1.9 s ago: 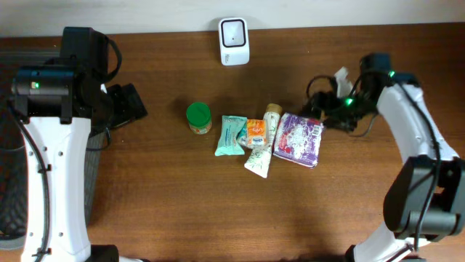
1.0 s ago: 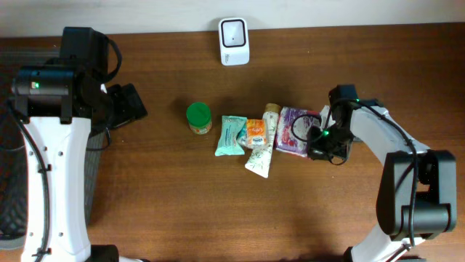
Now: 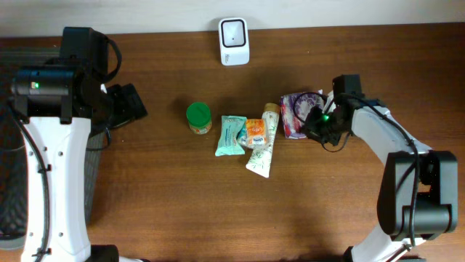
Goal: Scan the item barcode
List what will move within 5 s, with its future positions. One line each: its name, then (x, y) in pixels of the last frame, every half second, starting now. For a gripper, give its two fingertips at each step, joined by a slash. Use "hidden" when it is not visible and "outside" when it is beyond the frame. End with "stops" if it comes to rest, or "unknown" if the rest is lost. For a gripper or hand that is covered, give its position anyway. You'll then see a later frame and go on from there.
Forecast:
purple and pink soft pack: (303, 114) (310, 129) (306, 131) (290, 123) (275, 114) (256, 110) (239, 104) (236, 93) (245, 100) (266, 113) (287, 127)
robot's right gripper: (303, 130)/(307, 133) (314, 132)/(333, 132) (325, 137)/(348, 156) (320, 132)/(336, 150) (320, 124)/(320, 124) (263, 119)/(263, 119) (252, 105)/(252, 105) (247, 92)/(247, 92) (286, 103)/(286, 103) (355, 126)/(356, 126) (287, 134)/(311, 135)

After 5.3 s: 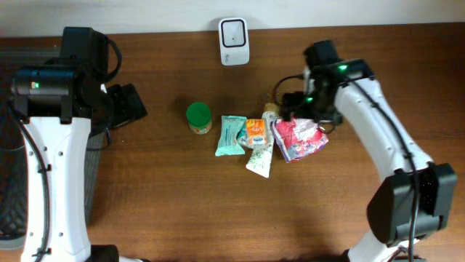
purple and pink soft pack: (299, 135) (302, 133) (306, 132) (321, 135) (317, 135) (281, 91) (245, 47) (243, 30) (360, 66) (437, 96) (446, 108)
robot's right gripper: (284, 117)/(318, 120) (311, 131)/(332, 136) (325, 136)/(326, 136) (325, 131)/(353, 143) (325, 141)/(331, 144) (298, 54)/(298, 54) (245, 38)/(245, 38) (239, 45)/(239, 45) (376, 67)/(376, 68) outside (380, 82)/(384, 109)

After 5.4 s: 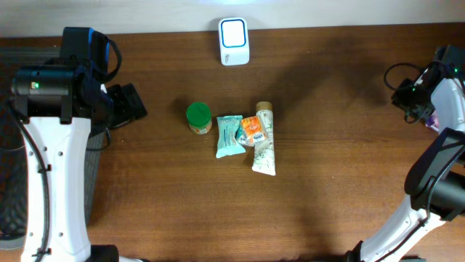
small orange tissue pack: (254, 130) (254, 130) (254, 130) (254, 130) (254, 130) (254, 130) (254, 130) (253, 131) (267, 122) (275, 109) (266, 100)
robot's right gripper: (395, 102)/(403, 108) (431, 119)/(431, 119) (392, 111)/(394, 113) (285, 124)/(292, 127) (244, 127)/(266, 124) (238, 132)/(254, 127) (252, 123)/(265, 120) (252, 131)/(262, 129) (253, 128)/(253, 128) (294, 120)/(294, 120) (270, 103)/(270, 103)

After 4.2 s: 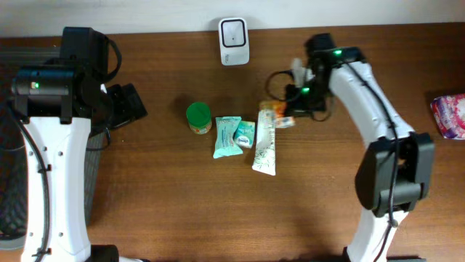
small orange tissue pack: (280, 114) (270, 105) (266, 97) (266, 92) (267, 94) (268, 96) (270, 102) (272, 109) (288, 98) (260, 30) hidden
robot's right gripper: (284, 115)/(284, 115) (275, 112)/(275, 112) (269, 102)/(269, 102) (271, 93)/(271, 93) (279, 94)/(279, 94) (278, 96)/(278, 96) (269, 101)/(269, 101) (272, 110)/(272, 110) (299, 96)/(299, 96) (264, 21)/(264, 21) (240, 33)/(240, 32)

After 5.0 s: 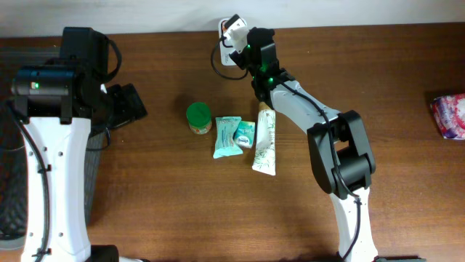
robot's right gripper: (239, 32)/(239, 31) (250, 33)/(250, 33) (245, 29)/(245, 28) (249, 22)/(249, 22) (239, 25)/(239, 25) (310, 23)/(311, 23) (447, 107)/(447, 107) outside outside (432, 87)/(452, 111) (273, 108)/(306, 107)

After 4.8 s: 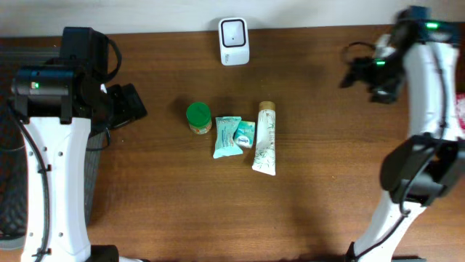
white tube with gold cap: (265, 139) (267, 139) (269, 139) (270, 139) (270, 139) (270, 139) (267, 140) (285, 137) (294, 136) stops
robot's right gripper: (338, 87)/(363, 99) (255, 122)/(285, 119) (254, 137)/(276, 136) (269, 143)/(286, 141) (247, 138)/(279, 133) (257, 140)/(277, 136) (258, 143)/(275, 140) (288, 138)/(302, 136) (270, 134)/(294, 129) (282, 133)/(310, 130) (290, 133)/(301, 131)

